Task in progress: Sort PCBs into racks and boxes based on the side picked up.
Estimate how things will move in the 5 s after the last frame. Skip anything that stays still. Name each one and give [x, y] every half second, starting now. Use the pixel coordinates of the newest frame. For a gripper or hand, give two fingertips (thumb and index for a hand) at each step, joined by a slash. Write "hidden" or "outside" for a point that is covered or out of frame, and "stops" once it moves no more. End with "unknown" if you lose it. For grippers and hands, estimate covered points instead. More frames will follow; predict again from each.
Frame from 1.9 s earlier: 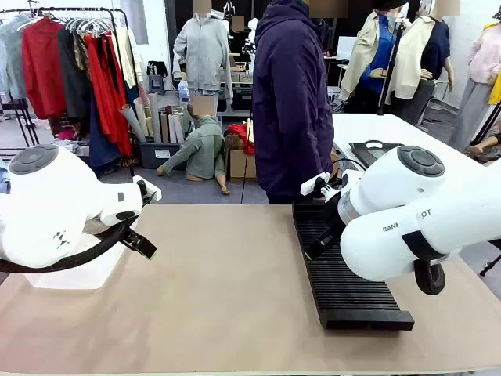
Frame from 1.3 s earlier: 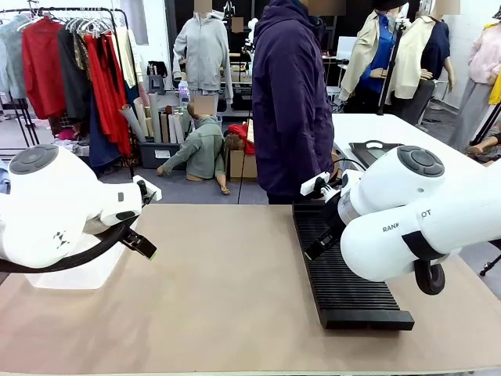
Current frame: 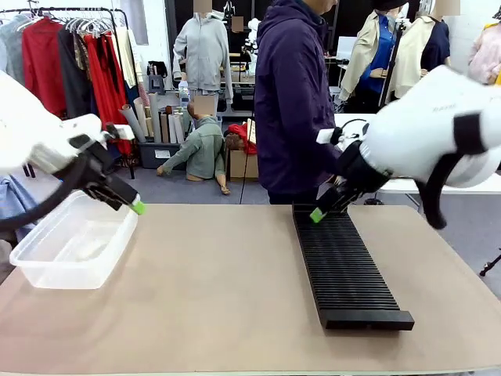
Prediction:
black tray: hidden [389, 158] [366, 152] [326, 154] [276, 163] [225, 173] [222, 182] [229, 185] [234, 184] [239, 184] [234, 188]
green circuit board: hidden hidden [348, 156] [309, 160] [250, 167] [203, 174] [198, 183] [204, 186] [215, 179] [227, 175] [231, 179]
green circuit board: hidden hidden [355, 143] [333, 150] [296, 161] [257, 172] [252, 179] [258, 182] [263, 182] [266, 182] [261, 184]
hand on the left: outside [409, 171]/[408, 179] [357, 162]/[353, 169] [287, 159]/[285, 166] [217, 160]/[218, 169] [168, 163]/[160, 174] [193, 163]/[161, 171] [220, 180]/[185, 186] [215, 173]/[196, 176] [225, 169]/[211, 170] [229, 171]/[215, 172]
hand on the right: outside outside [359, 132]/[364, 129] [344, 139]/[352, 137] [316, 150]/[325, 153] [282, 159]/[290, 172] [281, 173]/[287, 182] [285, 174]/[292, 183] [290, 175]/[297, 183] [291, 175]/[299, 183] [282, 177]/[293, 185]
robot's left gripper: [145, 214]/[124, 209] [118, 192]/[107, 201] [69, 160]/[69, 176] [33, 154]/[39, 172] [28, 158]/[36, 176] stops
robot's right gripper: [336, 209]/[313, 218] [357, 194]/[344, 188] [388, 178]/[388, 155] [410, 171]/[421, 142] [418, 168]/[429, 139] stops

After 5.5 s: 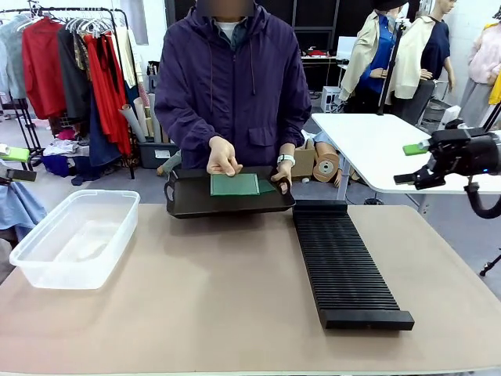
green circuit board: [235, 184] [234, 188] [235, 190] [237, 191] [241, 192] [245, 192] stops
hand on the left: [233, 174]/[219, 175] [232, 177]/[218, 177] [232, 180]/[218, 180] [235, 180]/[222, 181] [239, 182]/[225, 182] [243, 182]/[229, 182] stops
robot's right gripper: [394, 180]/[403, 152] [358, 194]/[364, 166] [335, 195]/[340, 168] [312, 196]/[315, 172] [292, 196]/[294, 174] [274, 198]/[277, 175] [259, 196]/[261, 172] [257, 194]/[258, 177] [256, 189]/[256, 184] [253, 189]/[253, 188] [254, 189]/[254, 188]

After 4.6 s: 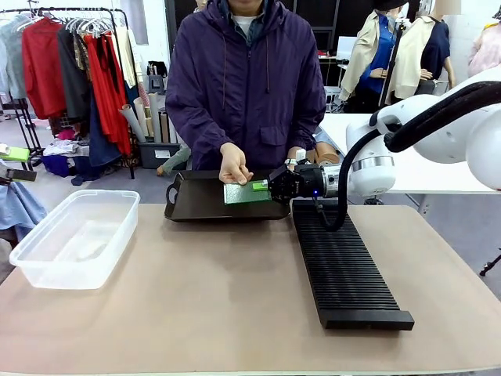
black tray: [228, 196] [228, 196] [227, 196] [224, 196] [220, 194] [218, 192] [219, 191] [224, 189] [226, 187] [223, 188] [222, 188]
green circuit board: [247, 192] [248, 192] [248, 192] [248, 193] [248, 193] [248, 193] [250, 193] [262, 191] [290, 185] [315, 183] [323, 187]
hand on the left: [243, 183]/[230, 184] [244, 183]/[230, 184] [219, 181]/[217, 186] [190, 185]/[188, 189] [164, 191]/[156, 191] [161, 188]/[153, 188] [164, 185]/[155, 185] [171, 181]/[163, 182] [173, 178]/[165, 179] [169, 179]/[160, 180] [167, 181]/[159, 181]
robot's right gripper: [253, 189]/[253, 188] [254, 189]/[254, 188] [254, 189]/[254, 189] [254, 189]/[254, 189] [254, 189]/[254, 189] [254, 189]/[254, 189] [254, 189]/[254, 189] [266, 187]/[266, 187] [300, 179]/[300, 179] [323, 184]/[323, 184] [333, 191]/[333, 191]

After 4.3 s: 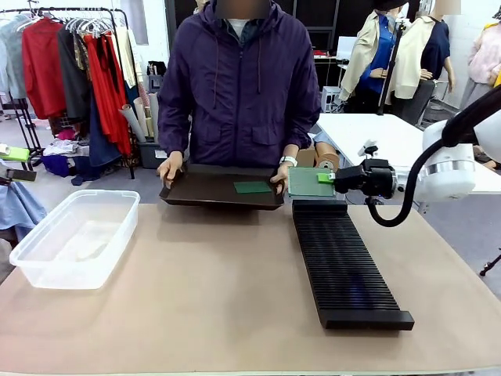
green circuit board: [312, 182] [319, 186] [327, 190] [333, 193] [333, 194] [332, 197] [332, 204] [331, 211] [331, 216] [331, 219] [330, 222]
robot's right gripper: [318, 179]/[319, 179] [328, 191]/[328, 191] [340, 189]/[340, 189] [341, 190]/[341, 190] [340, 191]/[341, 191] [339, 197]/[339, 197] [341, 208]/[342, 208] [340, 210]/[340, 210] [335, 214]/[336, 215] [336, 218]/[337, 218] [336, 219]/[336, 220]

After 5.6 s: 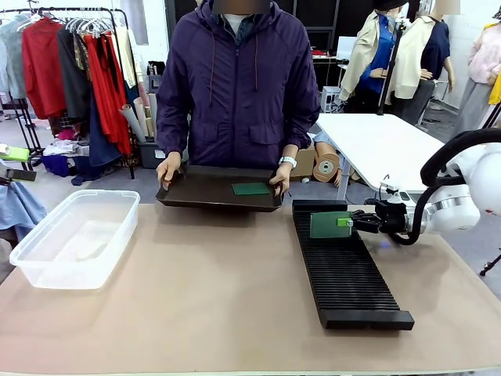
green circuit board: [251, 188] [250, 189] [251, 190] [251, 191] [251, 192] [249, 188] [247, 185] [247, 179] [249, 184] [253, 189] [256, 189]
hand on the right: [271, 181]/[283, 192] [270, 182]/[283, 193] [271, 182]/[284, 193] [272, 181]/[287, 192] [273, 180]/[290, 191] [264, 182]/[275, 190] [255, 184]/[260, 189] [257, 180]/[263, 185] stops
robot's right gripper: [337, 222]/[337, 222] [337, 224]/[337, 224] [338, 225]/[338, 225] [340, 223]/[345, 227] [342, 217]/[350, 227] [342, 218]/[352, 228] [342, 218]/[352, 228] [342, 218]/[352, 228] [342, 218]/[352, 228] [344, 214]/[354, 223] [347, 196]/[359, 201]

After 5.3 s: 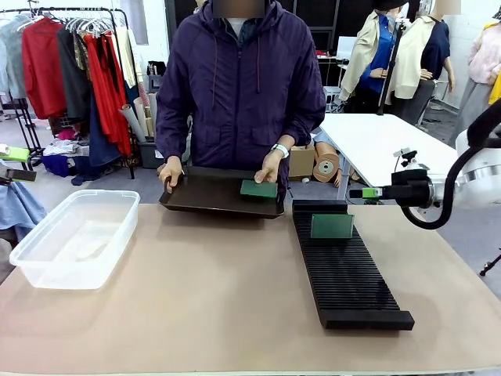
green circuit board: [258, 189] [255, 188] [257, 183] [245, 172] [236, 169] [231, 172] [234, 174] [235, 175] [239, 177] [247, 175] [253, 178]
hand on the left: [172, 186]/[163, 184] [175, 185]/[166, 184] [180, 185]/[171, 183] [179, 185]/[170, 183] [176, 187]/[166, 184] [170, 190]/[160, 187] [167, 191]/[157, 189] [164, 193]/[155, 190] [163, 193]/[154, 191] [165, 193]/[156, 190] [167, 192]/[157, 190]
hand on the right: [258, 181]/[265, 184] [256, 179]/[264, 182] [259, 175]/[266, 177] [246, 163]/[255, 166] [236, 159]/[245, 162] [229, 161]/[239, 164] [230, 164]/[241, 166] [232, 165]/[242, 167] [236, 167]/[247, 169] [243, 165]/[254, 168] [249, 168]/[260, 169]
robot's right gripper: [349, 195]/[362, 192] [362, 196]/[372, 176] [365, 196]/[378, 167] [371, 191]/[385, 161] [372, 191]/[387, 161] [372, 192]/[386, 162] [372, 192]/[386, 162] [358, 192]/[366, 164] [332, 186]/[336, 160] [310, 187]/[311, 163] [291, 191]/[292, 169]

